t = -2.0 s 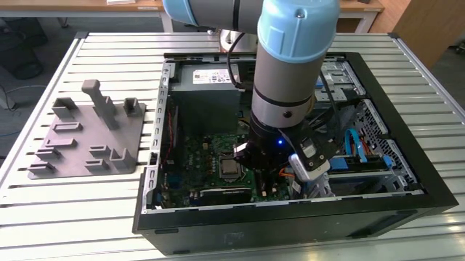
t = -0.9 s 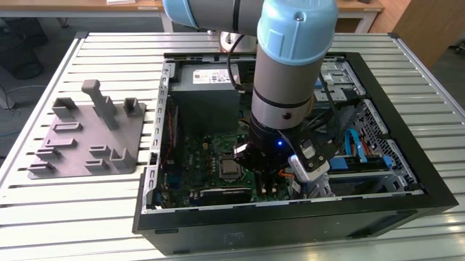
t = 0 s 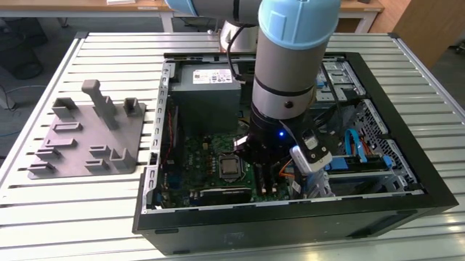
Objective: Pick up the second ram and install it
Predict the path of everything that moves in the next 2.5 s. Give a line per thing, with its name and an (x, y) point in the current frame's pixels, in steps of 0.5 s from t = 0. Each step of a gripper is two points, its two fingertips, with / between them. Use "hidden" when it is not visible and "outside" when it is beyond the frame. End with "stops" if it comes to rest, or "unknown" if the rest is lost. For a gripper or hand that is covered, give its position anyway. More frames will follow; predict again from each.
gripper: (266, 173)/(266, 173) (264, 163)/(264, 163) (262, 154)/(262, 154) (262, 149)/(262, 149) (264, 143)/(264, 143) (264, 140)/(264, 140)

